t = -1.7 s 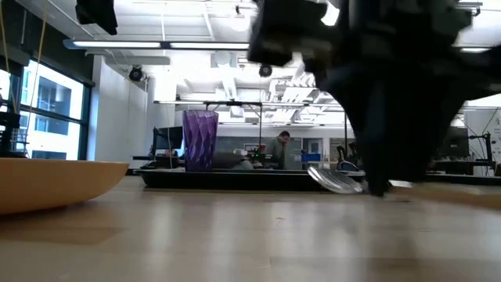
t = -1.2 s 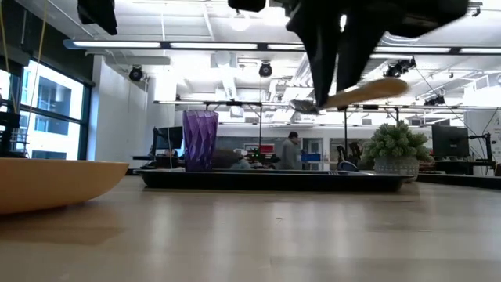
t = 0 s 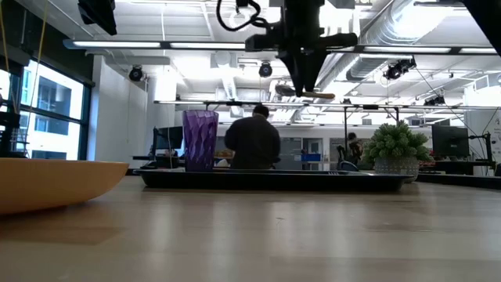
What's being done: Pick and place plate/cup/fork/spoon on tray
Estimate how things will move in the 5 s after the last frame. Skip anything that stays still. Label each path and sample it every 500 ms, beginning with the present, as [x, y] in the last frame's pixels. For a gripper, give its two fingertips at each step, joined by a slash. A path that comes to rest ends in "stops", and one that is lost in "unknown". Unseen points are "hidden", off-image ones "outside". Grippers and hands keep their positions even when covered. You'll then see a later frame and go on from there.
metal spoon with wooden handle: [305, 93] [309, 99] [330, 97] [356, 97] [341, 117] [332, 147] [329, 168] [329, 170] stops
robot's left gripper: [114, 35]/[114, 29] [115, 35]/[114, 29] [117, 38]/[117, 33] [129, 37]/[130, 33] stops
robot's right gripper: [303, 98]/[303, 98] [307, 104]/[308, 104] [312, 99]/[312, 99] [352, 94]/[353, 94] [334, 119]/[334, 119] [327, 152]/[327, 152] [328, 171]/[328, 171] [329, 175]/[330, 175] [329, 176]/[330, 176] [330, 183]/[331, 183] [326, 182]/[333, 183]

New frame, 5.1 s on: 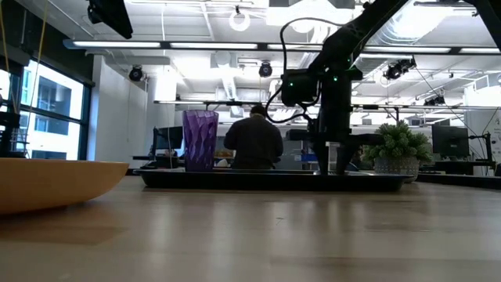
robot's left gripper: [130, 38]/[131, 35] [130, 39]/[131, 35] [130, 38]/[131, 35] [130, 38]/[131, 35] [130, 39]/[131, 34] [123, 39]/[124, 29] [108, 35]/[108, 23] [103, 82]/[98, 73] [74, 112]/[63, 103] [69, 147]/[60, 144] [62, 170]/[50, 172]
robot's right gripper: [326, 182]/[334, 183] [327, 183]/[338, 183] [325, 178]/[336, 179] [323, 158]/[334, 159] [295, 110]/[305, 112] [275, 57]/[288, 62] [275, 3]/[288, 12] outside outside stops

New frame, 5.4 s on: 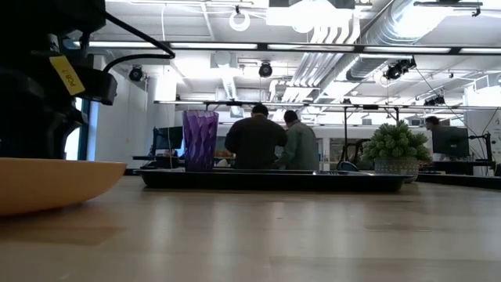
orange plate: [29, 186] [73, 169] [145, 129] [241, 109] [259, 128] [262, 160] [259, 161] [256, 163] [256, 164] [257, 167] [258, 170]
robot's left gripper: [54, 180]/[46, 181] [53, 177]/[53, 177] [117, 139]/[117, 138] [183, 123]/[183, 123] [197, 141]/[197, 141] [199, 155]/[199, 155] [199, 155]/[199, 155] [197, 155]/[198, 155] [197, 156]/[199, 155] [196, 156]/[199, 155] [198, 149]/[201, 148]

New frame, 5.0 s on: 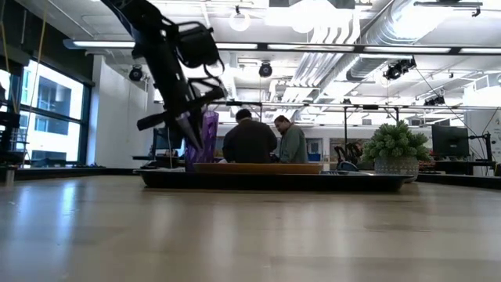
robot's left gripper: [198, 149]/[201, 148] [203, 78]/[205, 76] outside outside [97, 10]/[94, 5] [99, 48]/[95, 44] [105, 49]/[102, 46] [105, 49]/[102, 46] [105, 49]/[102, 46] [105, 49]/[102, 46] [112, 52]/[109, 49]
robot's right gripper: outside outside outside outside outside outside outside outside outside outside [420, 11]/[412, 22]

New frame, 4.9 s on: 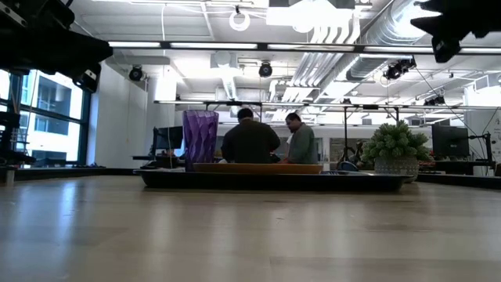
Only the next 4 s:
robot's right gripper: [420, 3]/[411, 15] [413, 48]/[406, 57] [414, 69]/[407, 78] stops

